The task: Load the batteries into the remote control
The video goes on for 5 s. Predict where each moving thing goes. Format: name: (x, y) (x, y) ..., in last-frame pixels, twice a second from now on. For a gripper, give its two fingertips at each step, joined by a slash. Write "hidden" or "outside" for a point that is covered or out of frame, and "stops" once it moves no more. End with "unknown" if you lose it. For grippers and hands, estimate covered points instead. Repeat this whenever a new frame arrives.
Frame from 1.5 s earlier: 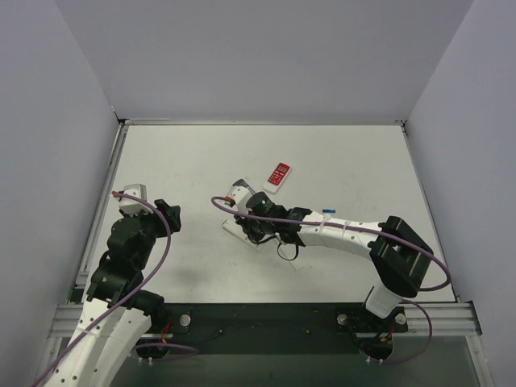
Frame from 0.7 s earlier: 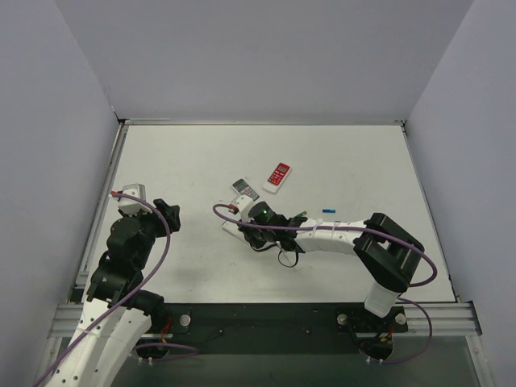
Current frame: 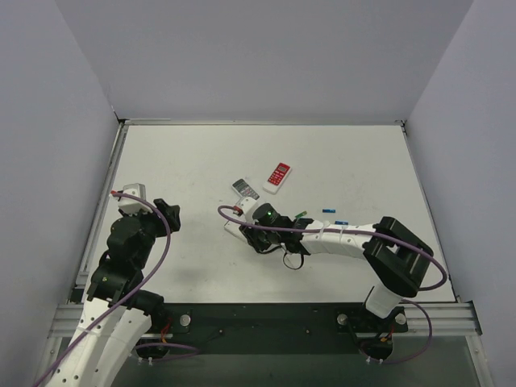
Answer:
robot's left gripper: (157, 209)/(177, 206) (162, 210)/(181, 207) (185, 222)/(201, 215) (208, 228)/(224, 223) (216, 227)/(230, 223) (216, 228)/(231, 223) (216, 228)/(231, 223) (216, 227)/(230, 222) (218, 225)/(232, 220) (219, 224)/(232, 219) (214, 229)/(228, 225)
robot's right gripper: (249, 242)/(255, 236) (242, 229)/(247, 225) (247, 239)/(250, 236) (248, 238)/(251, 235) (248, 235)/(251, 233) (247, 236)/(250, 234) (247, 236)/(249, 235) (248, 237)/(249, 235) (250, 239)/(251, 237) (254, 243)/(256, 241) (257, 249)/(264, 243)

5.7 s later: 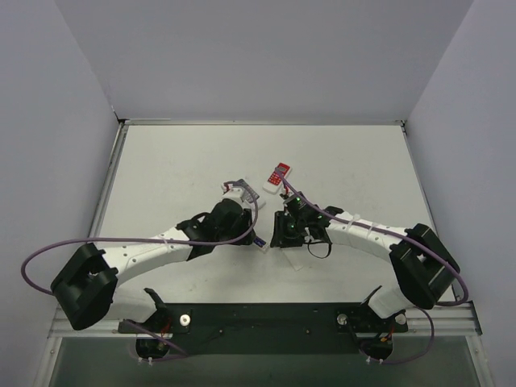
robot's left gripper: (242, 233)/(254, 235) (246, 236)/(256, 238) (247, 238)/(253, 240) (248, 234)/(252, 235) (249, 234)/(251, 234) (248, 234)/(250, 234) (250, 235)/(250, 235) (250, 237)/(250, 237) (248, 238)/(253, 239) (225, 222)/(241, 222) (183, 215)/(206, 211)
robot's right gripper: (271, 245)/(280, 245) (266, 246)/(272, 248) (264, 245)/(269, 247) (263, 245)/(268, 247) (263, 245)/(268, 247) (263, 245)/(268, 247) (263, 245)/(268, 247) (263, 246)/(267, 247) (263, 246)/(267, 248) (273, 235)/(284, 233) (281, 249)/(295, 243)

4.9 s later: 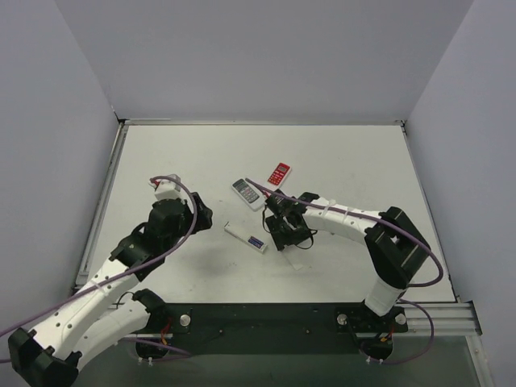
white battery cover: (292, 258) (292, 258) (285, 240) (270, 233) (255, 236) (255, 241) stops
robot's left gripper: (187, 215)/(210, 211) (155, 218)/(181, 212) (137, 221)/(164, 214) (127, 222)/(154, 212) (128, 220)/(154, 210) (131, 219)/(157, 209) (131, 218)/(157, 209) (131, 218)/(157, 209) (144, 217)/(169, 210) (190, 226)/(213, 223) (210, 226)/(231, 226)
robot's right gripper: (282, 249)/(295, 243) (281, 250)/(289, 246) (284, 243)/(291, 239) (249, 221)/(255, 215) (241, 232)/(245, 226) (241, 235)/(245, 229) (242, 238)/(246, 232) (243, 239)/(247, 233) (238, 235)/(249, 223) (262, 243)/(279, 237) (263, 241)/(280, 240)

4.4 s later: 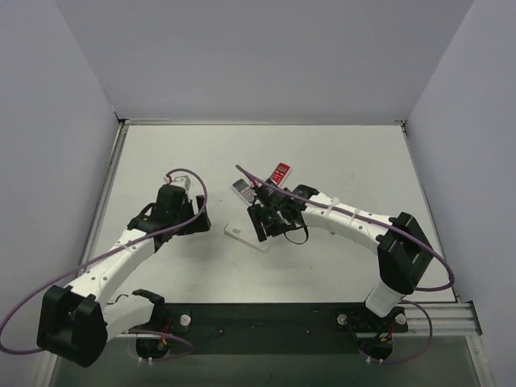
slim white remote control: (246, 237) (247, 236) (249, 235) (251, 235) (252, 234) (252, 233) (252, 231) (251, 234) (249, 238) (248, 238) (236, 243)
robot's left gripper: (186, 226)/(209, 223) (210, 225)/(231, 225) (214, 226)/(231, 227) (218, 226)/(232, 226) (219, 226)/(233, 226) (223, 223)/(235, 224) (228, 222)/(237, 223) (230, 230)/(236, 229) (220, 247)/(227, 246) (186, 230)/(207, 226) (142, 225)/(164, 218)
robot's right gripper: (260, 240)/(277, 233) (263, 241)/(280, 240) (261, 240)/(274, 240) (263, 245)/(272, 245) (266, 244)/(272, 244) (264, 242)/(270, 242) (266, 239)/(272, 240) (269, 239)/(275, 238) (266, 238)/(278, 235) (263, 243)/(280, 229) (227, 250)/(235, 243)

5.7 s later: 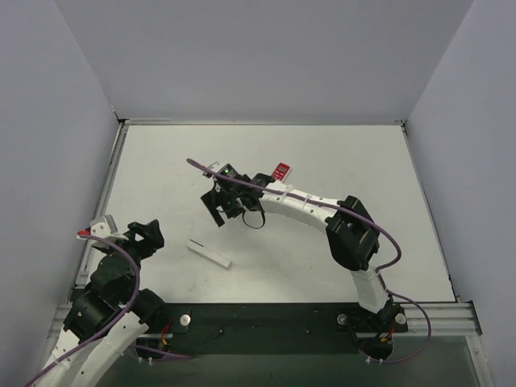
white remote with grey keypad: hidden (248, 193) (249, 198) (246, 206) (238, 209) (230, 211) (225, 212) (218, 210) (215, 212) (217, 211) (238, 196)
robot's left gripper: (133, 229)/(155, 220) (134, 228)/(156, 220) (154, 224)/(177, 220) (203, 211)/(222, 214) (226, 197)/(238, 203) (229, 199)/(233, 203) (230, 203)/(231, 205) (214, 202)/(219, 196) (212, 208)/(217, 198) (212, 209)/(217, 199) (208, 209)/(214, 204)
robot's right gripper: (217, 221)/(238, 206) (249, 205)/(269, 193) (249, 208)/(260, 201) (246, 217)/(257, 211) (240, 233)/(246, 227) (237, 229)/(240, 223) (235, 232)/(237, 227) (233, 242)/(247, 225) (224, 233)/(241, 217) (222, 223)/(226, 220) (240, 213)/(244, 210)

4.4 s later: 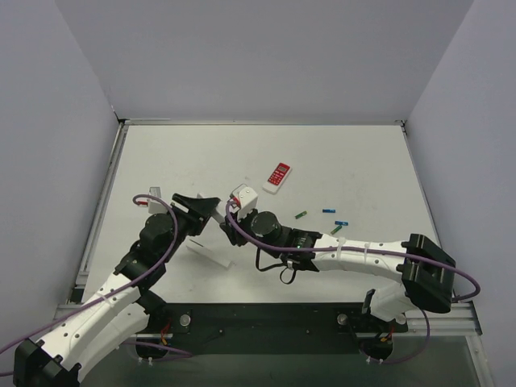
white remote with grey keypad: (214, 213) (235, 198) (233, 198) (224, 201) (223, 203) (225, 204) (232, 209) stops
robot's left gripper: (212, 209)/(217, 199) (210, 208)/(215, 202) (217, 201)/(223, 202) (224, 192)/(225, 193) (222, 193)/(222, 193) (224, 195)/(224, 194) (231, 199)/(232, 198) (233, 200)/(233, 200) (227, 200)/(229, 200) stops
robot's right gripper: (222, 223)/(229, 218) (235, 220)/(239, 217) (238, 215)/(240, 213) (229, 217)/(231, 216) (234, 216)/(238, 216) (236, 215)/(239, 216) (243, 220)/(245, 221) (244, 222)/(247, 223) (249, 221)/(252, 223) (248, 221)/(252, 224) (244, 219)/(247, 222)

